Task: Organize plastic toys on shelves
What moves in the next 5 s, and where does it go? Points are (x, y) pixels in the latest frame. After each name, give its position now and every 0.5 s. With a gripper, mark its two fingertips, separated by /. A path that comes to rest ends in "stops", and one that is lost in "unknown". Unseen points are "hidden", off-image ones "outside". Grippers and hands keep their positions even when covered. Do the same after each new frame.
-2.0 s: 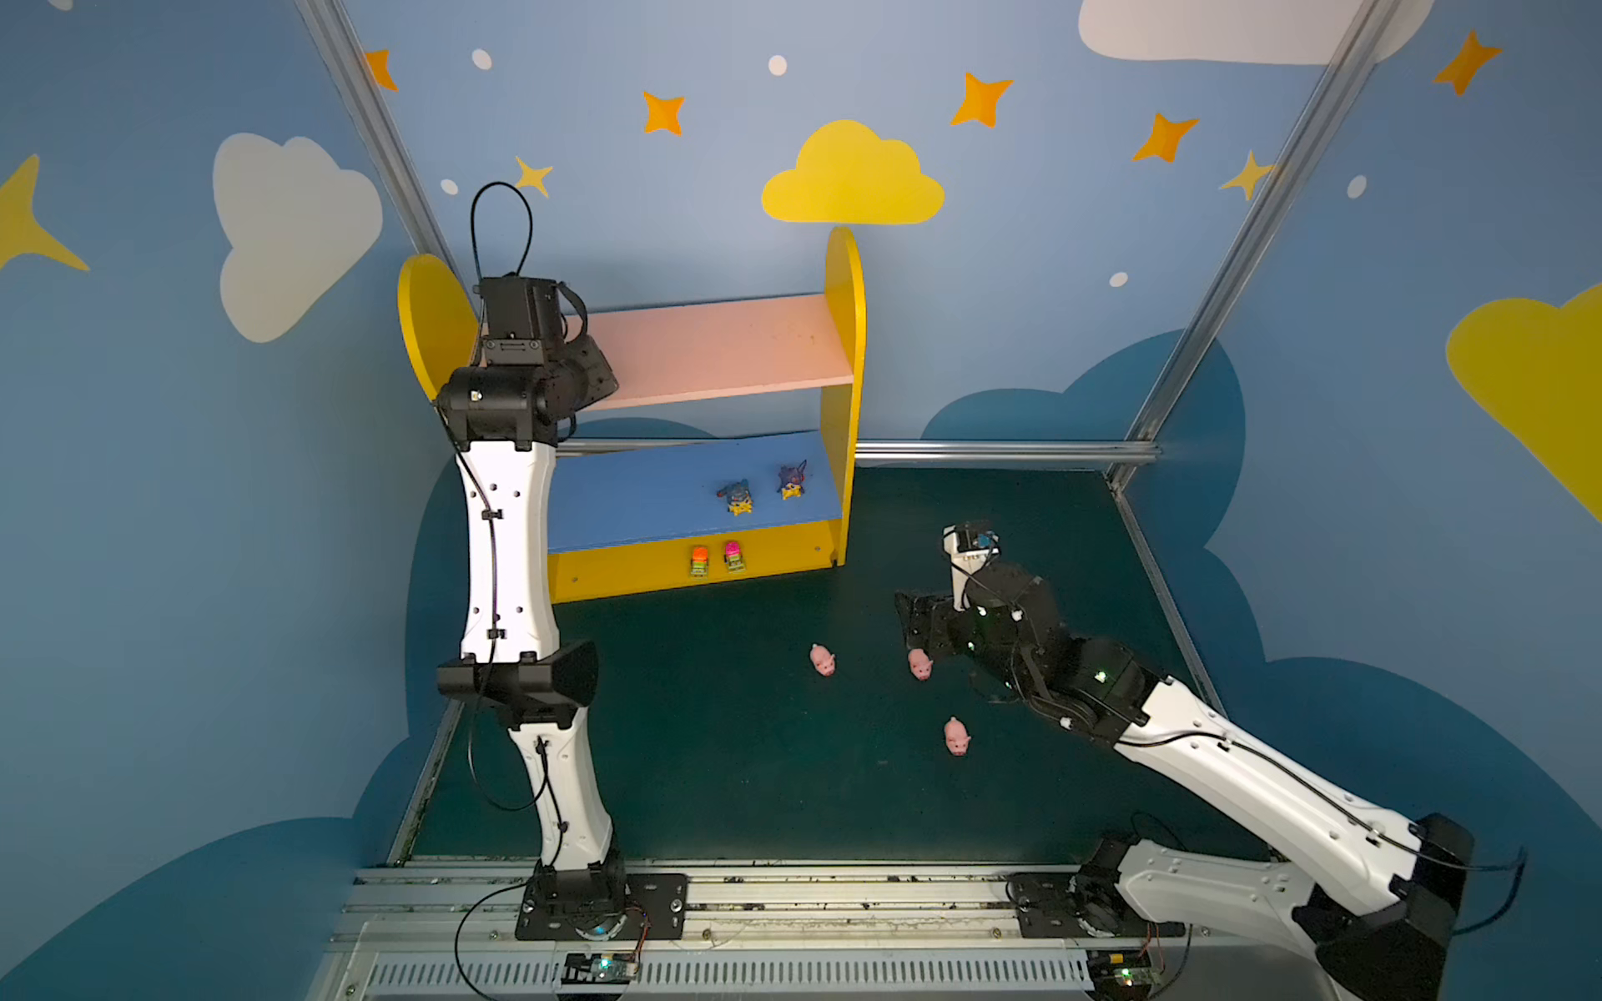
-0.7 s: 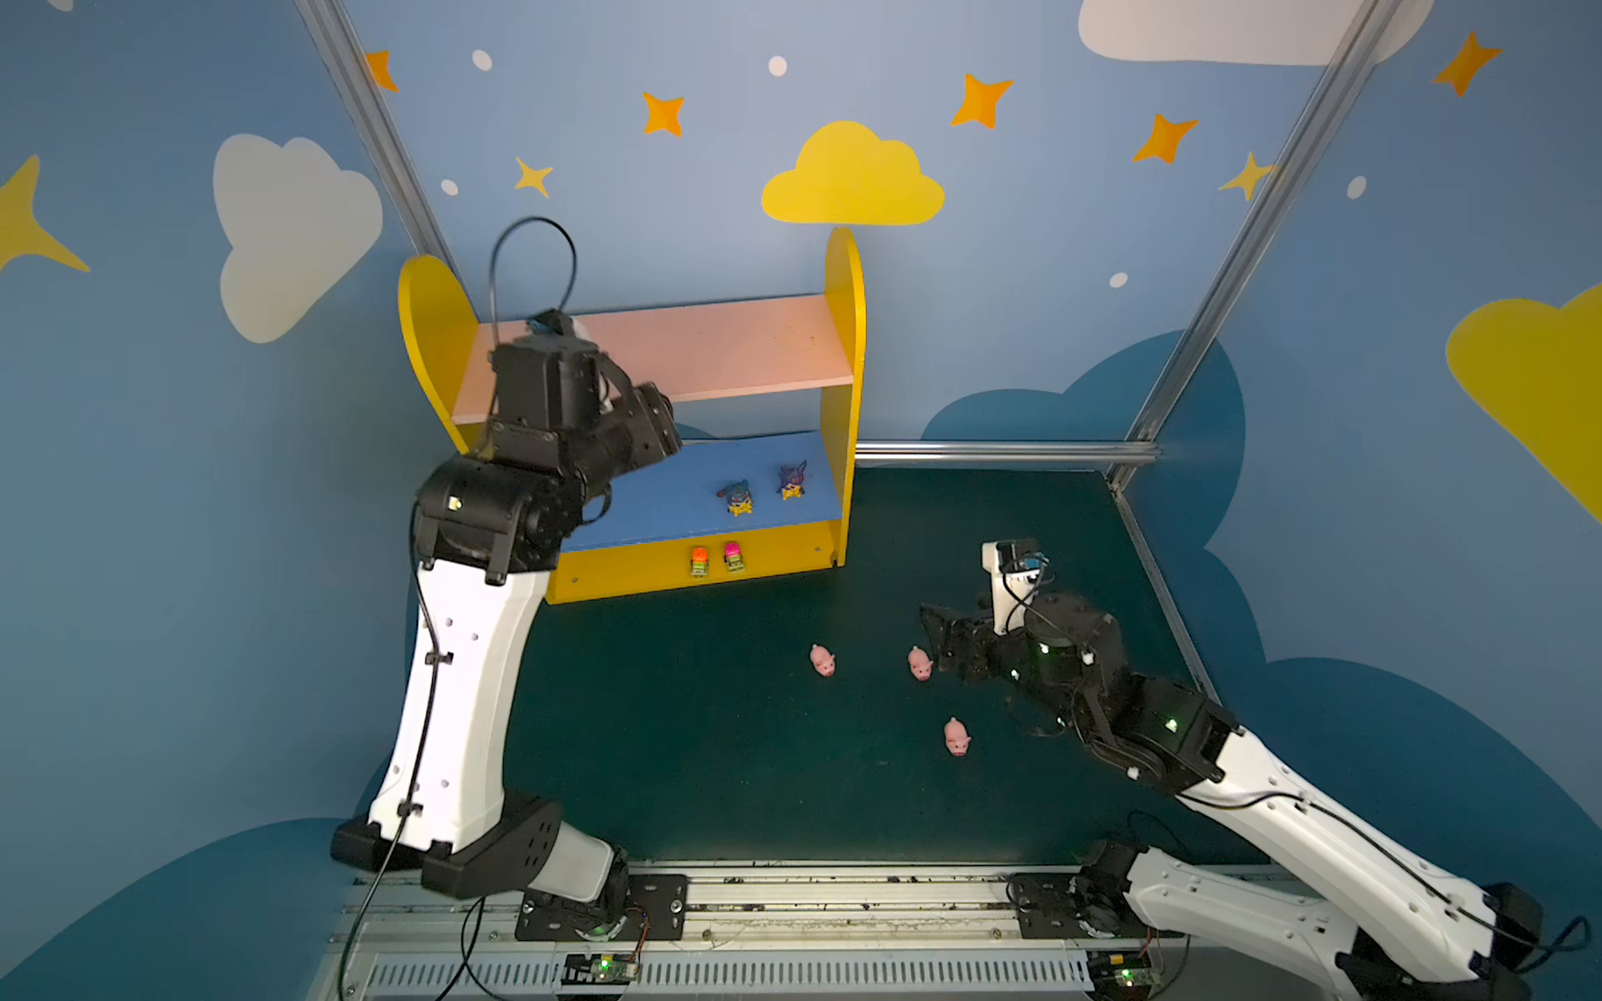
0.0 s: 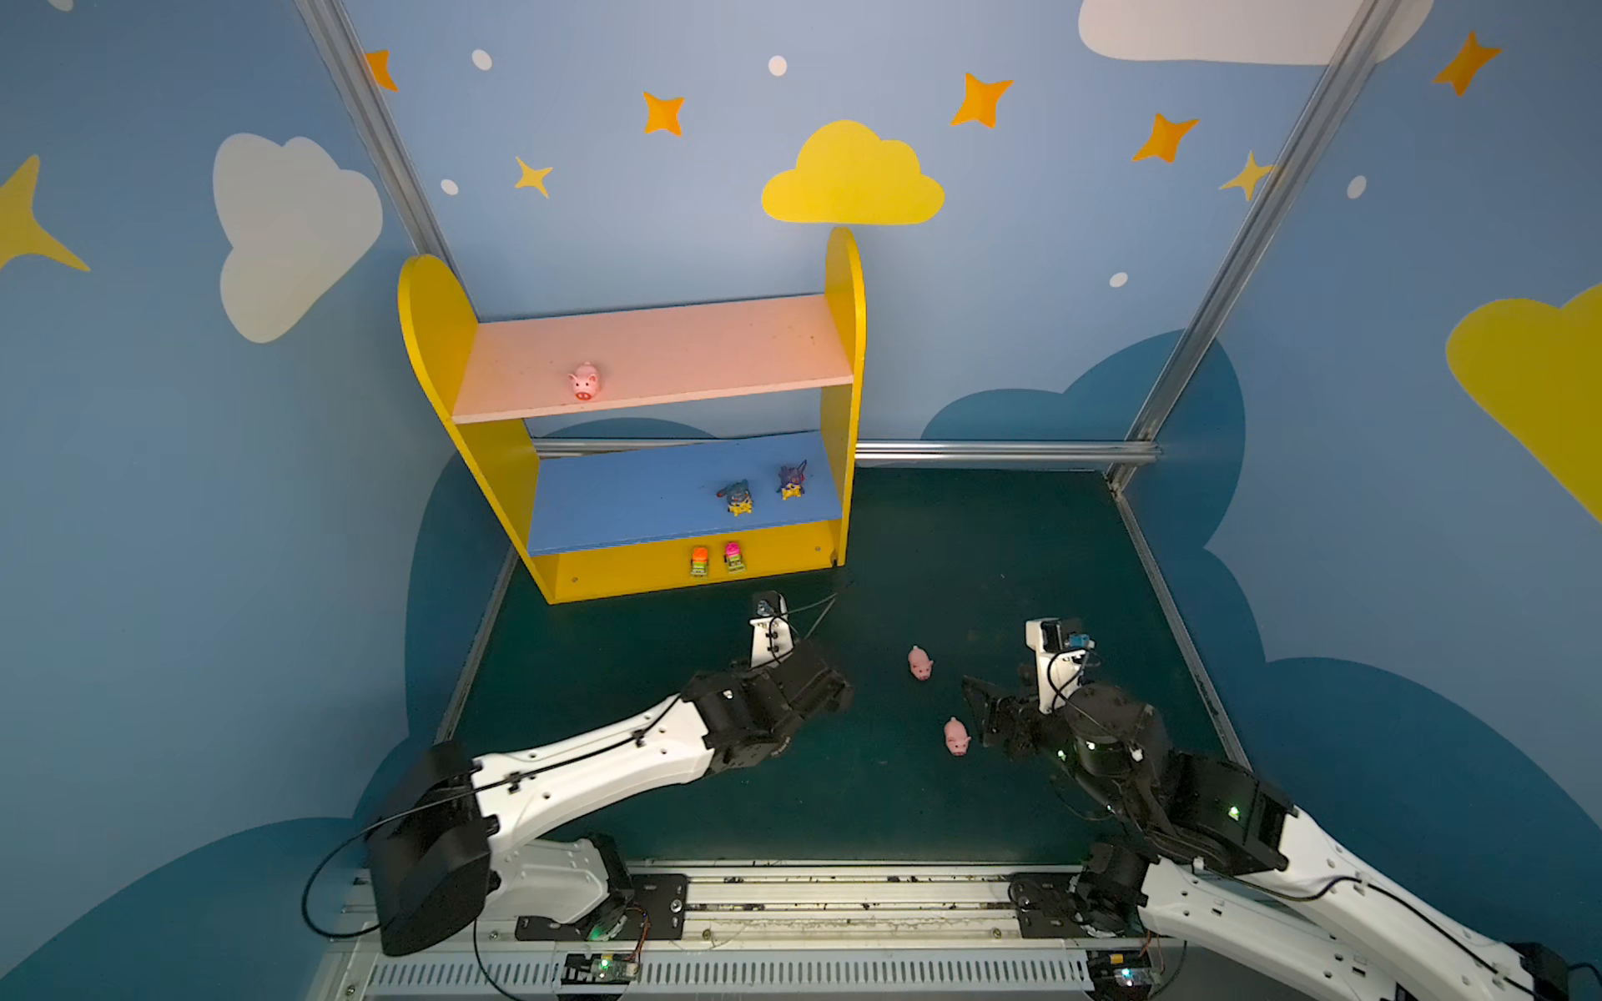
left gripper: (768, 678)/(816, 683) (821, 686)/(866, 686) (817, 677)/(858, 678) (812, 668)/(850, 670) (809, 661)/(842, 663) (811, 658)/(836, 661) (805, 612)/(830, 615) (776, 534)/(801, 539) (714, 438)/(739, 442) (668, 396)/(693, 397) (638, 384)/(663, 384)
right gripper: (961, 681)/(976, 726) (986, 686)/(1001, 736) (996, 690)/(1011, 740) (1006, 695)/(1021, 745) (1014, 698)/(1029, 748) (1016, 698)/(1031, 748) (994, 684)/(1009, 734) (968, 662)/(983, 712) (942, 635)/(957, 684) (926, 620)/(939, 667) (917, 611)/(930, 655)

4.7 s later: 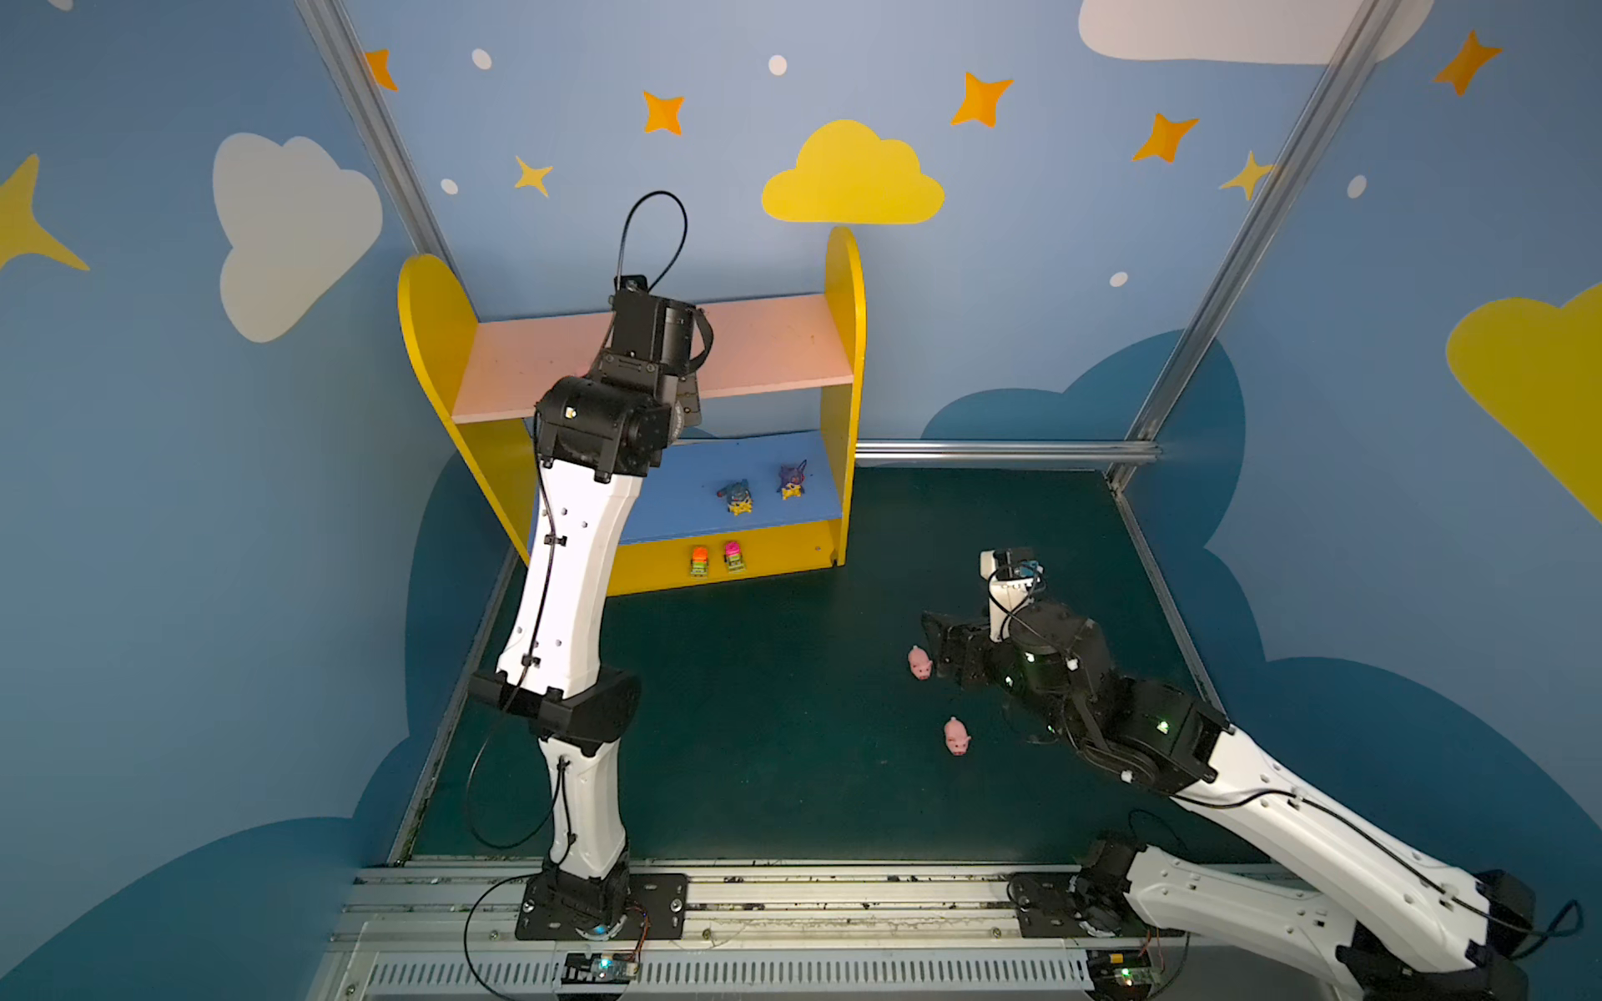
left gripper: (648, 385)/(673, 385) (630, 383)/(655, 383) (611, 381)/(636, 381) (617, 373)/(649, 373) (627, 365)/(668, 365) (622, 382)/(665, 382) (652, 390)/(676, 390) (677, 390)/(692, 390) (657, 388)/(672, 388) (640, 386)/(656, 386) (633, 385)/(649, 385)

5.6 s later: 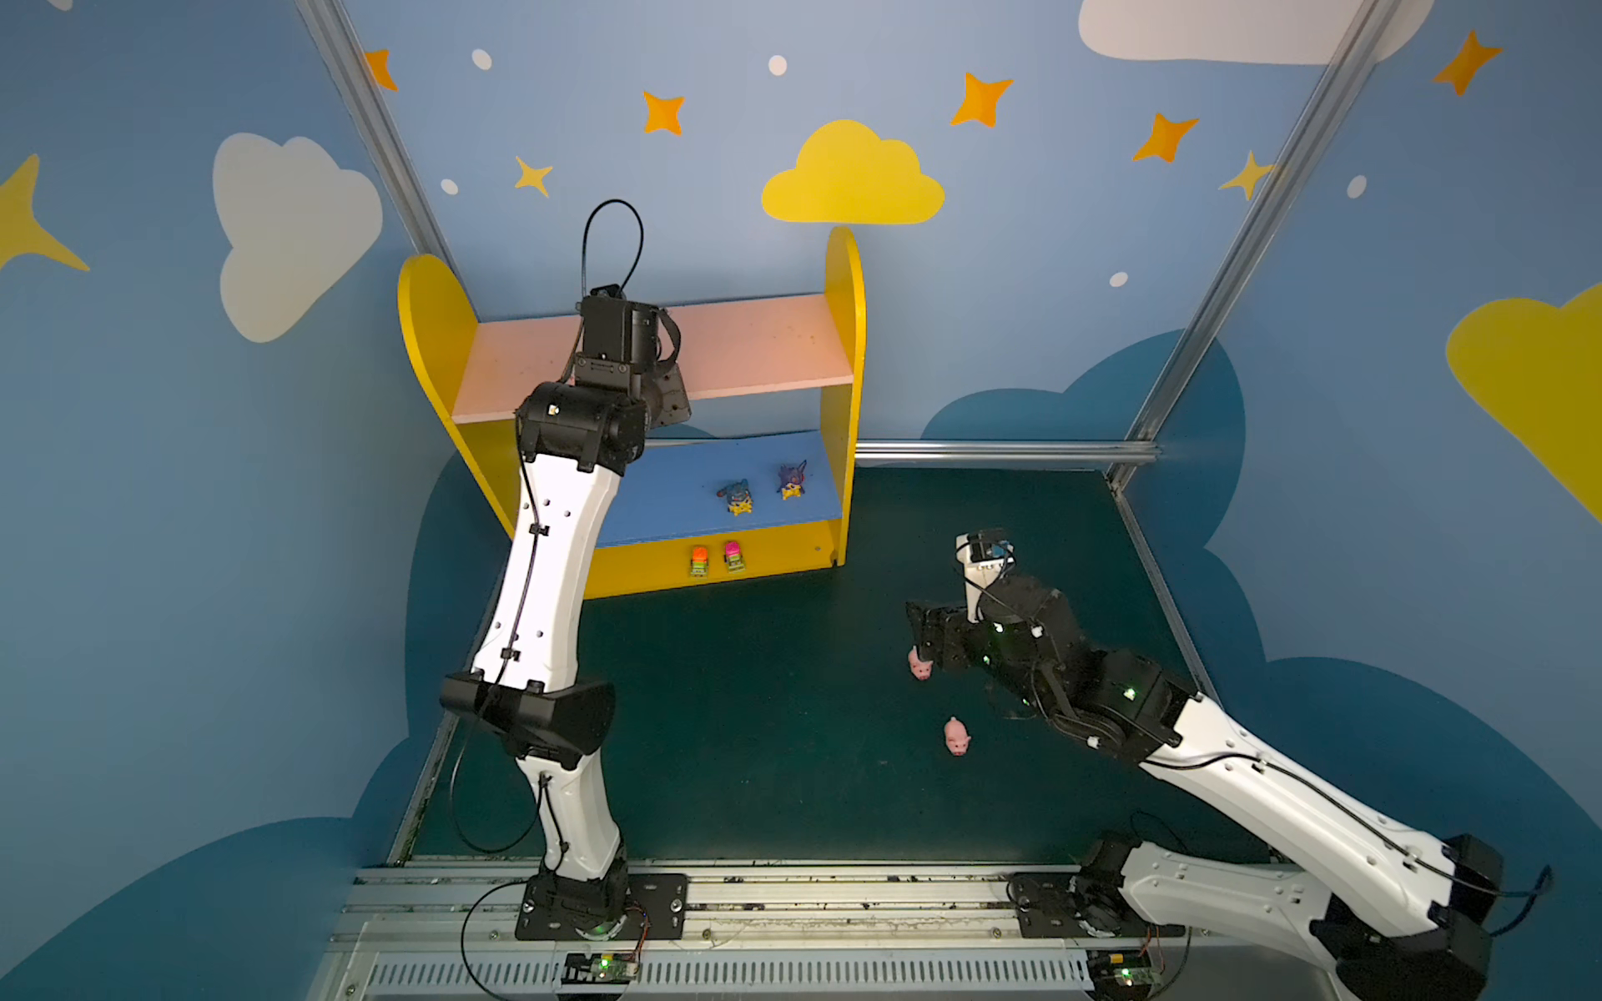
left gripper: (626, 385)/(643, 385) (639, 412)/(689, 412) (747, 546)/(799, 549) (865, 660)/(912, 665) (904, 670)/(948, 674) (908, 677)/(950, 679) (905, 673)/(946, 675) (904, 663)/(939, 665) (904, 661)/(929, 663) (885, 647)/(910, 651) (854, 577)/(879, 584)
right gripper: (906, 603)/(919, 646) (915, 601)/(928, 648) (967, 614)/(980, 666) (998, 661)/(1013, 712) (1033, 671)/(1047, 727) (1046, 676)/(1058, 733) (1048, 676)/(1061, 733) (1045, 676)/(1060, 733) (1041, 676)/(1054, 733) (1018, 663)/(1031, 718) (983, 632)/(998, 689)

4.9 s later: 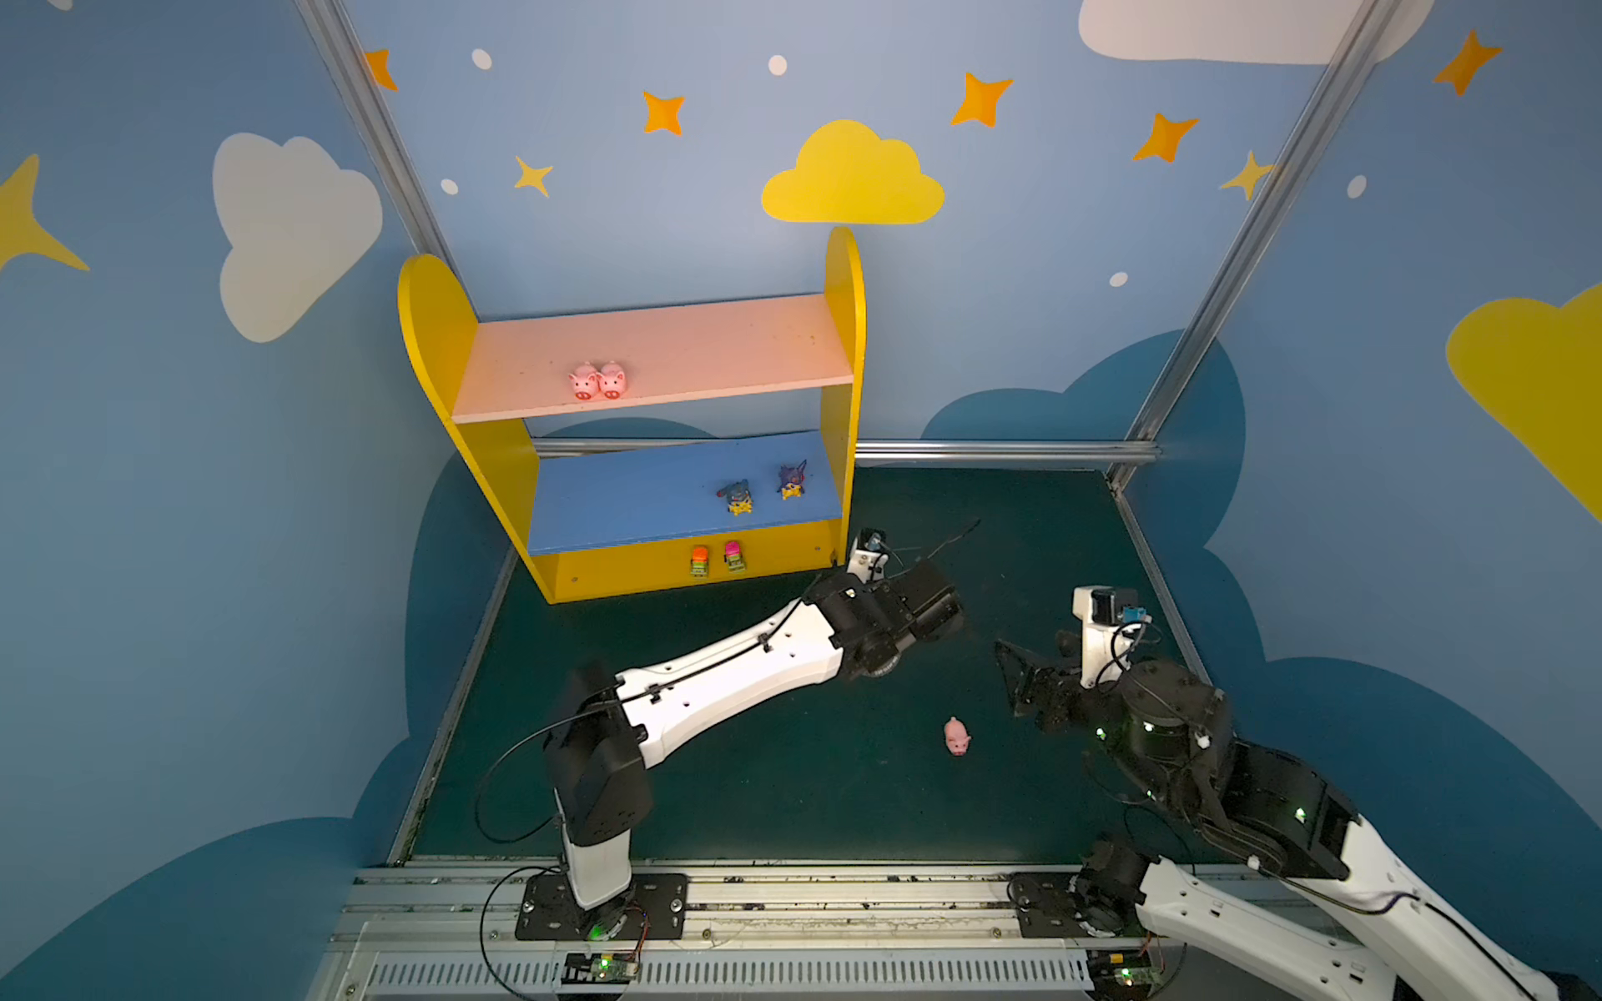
left gripper: (874, 608)/(899, 616) (798, 490)/(824, 498) (746, 413)/(771, 418) (686, 387)/(711, 389) (658, 381)/(683, 381) (645, 378)/(670, 378) (643, 378)/(668, 378) (641, 378)/(666, 378) (640, 377)/(668, 377) (642, 373)/(675, 373) (668, 374)/(693, 374)
right gripper: (994, 641)/(1009, 698) (954, 608)/(969, 663) (926, 586)/(941, 638) (907, 574)/(922, 619) (899, 565)/(912, 608) (895, 560)/(908, 601) (893, 557)/(905, 597) stops

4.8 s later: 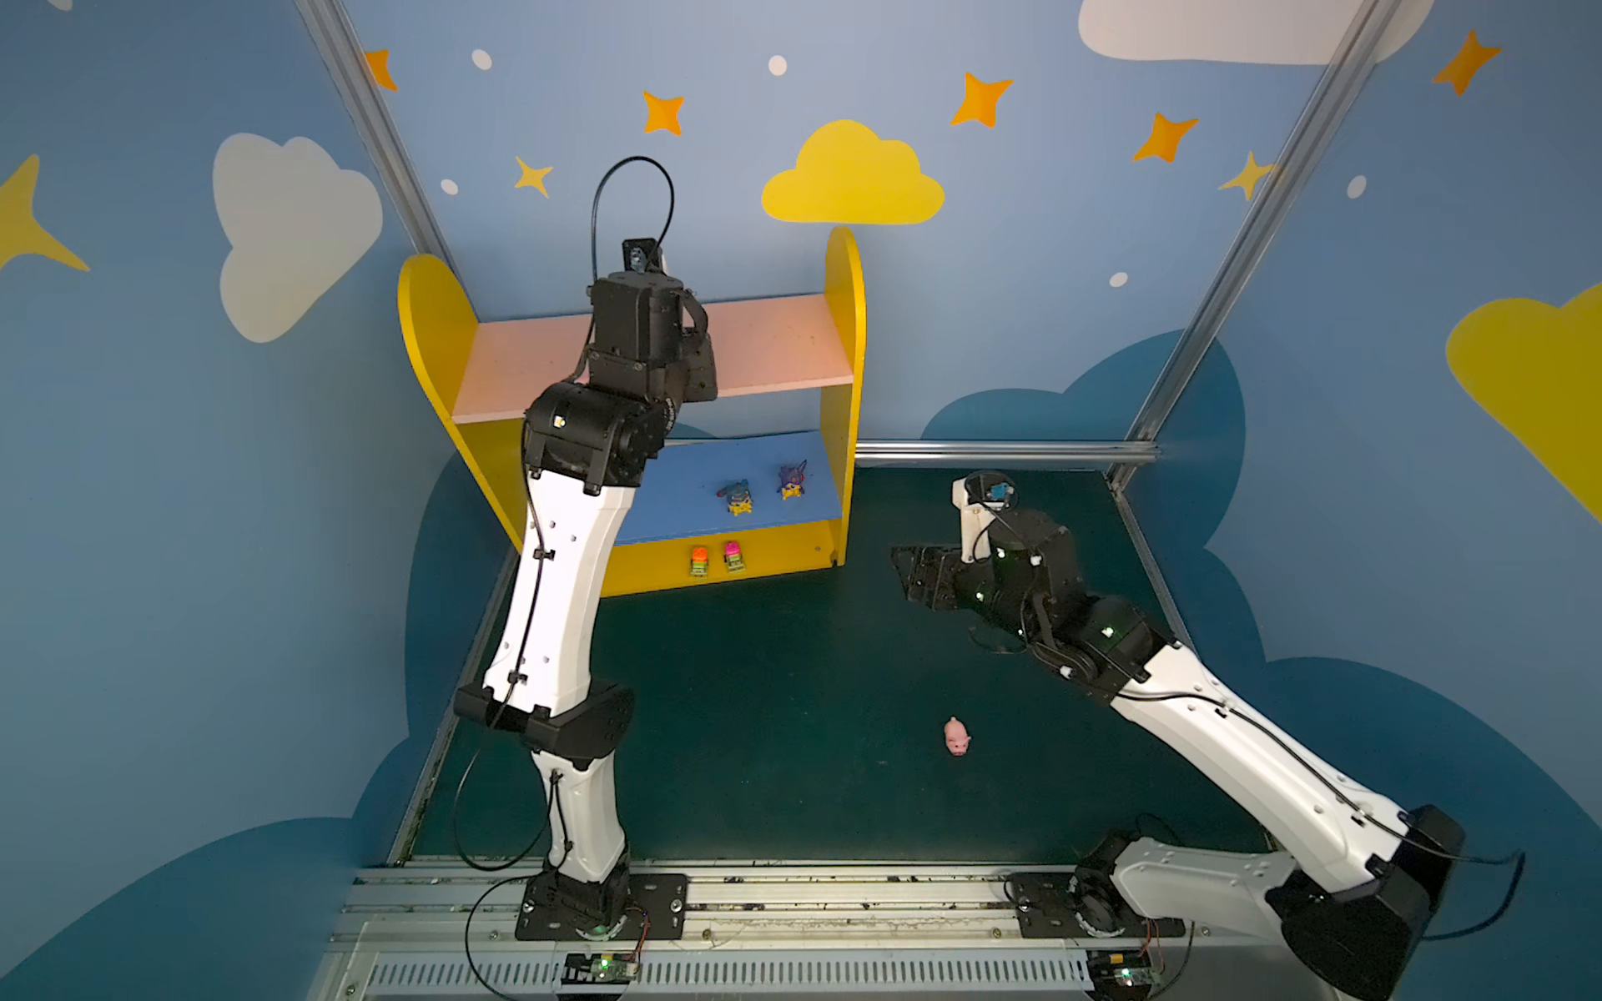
left gripper: (648, 368)/(678, 368) (708, 385)/(721, 385) (694, 384)/(707, 384) (676, 383)/(688, 383) (661, 383)/(676, 383) (661, 385)/(688, 385) (716, 490)/(766, 493) (811, 686)/(859, 693) (928, 749)/(974, 754) (944, 751)/(984, 756) (946, 746)/(976, 751)
right gripper: (894, 548)/(906, 588) (906, 543)/(919, 586) (905, 545)/(917, 586) (904, 546)/(916, 586) (901, 546)/(914, 588) (901, 546)/(914, 588) (979, 563)/(991, 616) (1039, 643)/(1051, 701) (1053, 660)/(1068, 717) (1069, 673)/(1081, 733) (1074, 683)/(1089, 743)

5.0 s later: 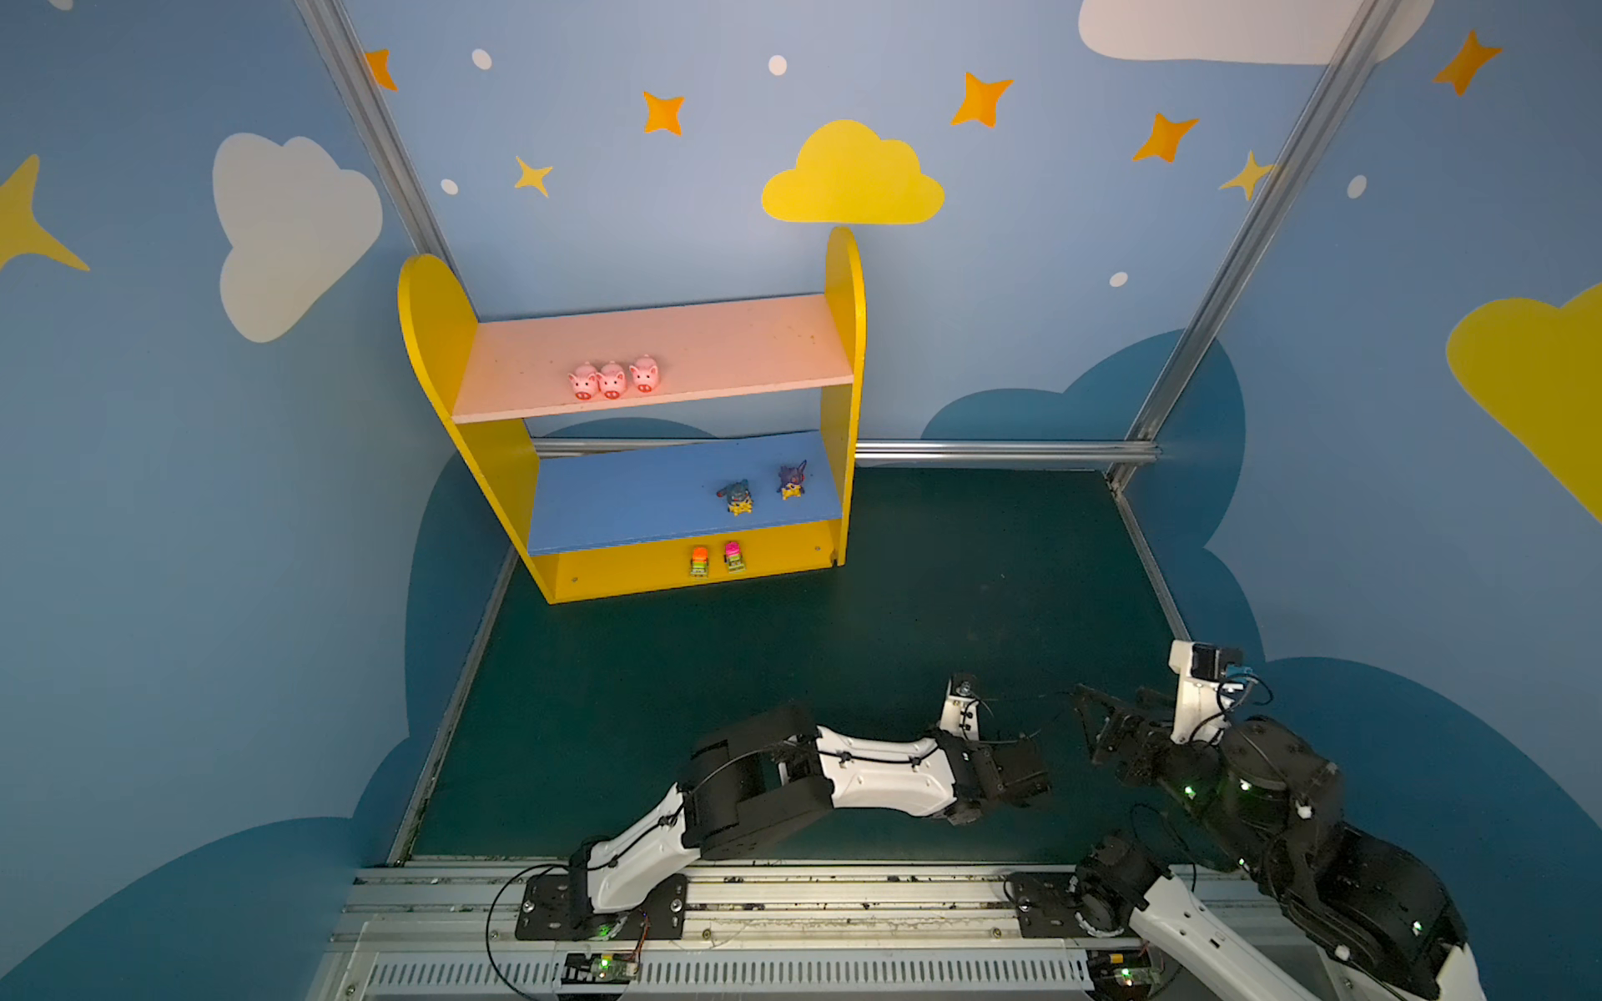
left gripper: (946, 746)/(976, 751) (939, 735)/(964, 741) (901, 673)/(926, 680) (811, 521)/(836, 528) (746, 405)/(771, 410) (711, 383)/(736, 385) (692, 378)/(717, 381) (677, 375)/(702, 378) (672, 375)/(699, 376) (669, 369)/(705, 369) (720, 390)/(756, 392)
right gripper: (1074, 683)/(1089, 743) (1069, 679)/(1084, 739) (1038, 652)/(1053, 709) (987, 599)/(999, 652) (954, 573)/(969, 623) (941, 561)/(954, 606) (932, 554)/(944, 596) (926, 547)/(939, 587) (920, 543)/(932, 583) (917, 532)/(929, 572) (929, 533)/(944, 577)

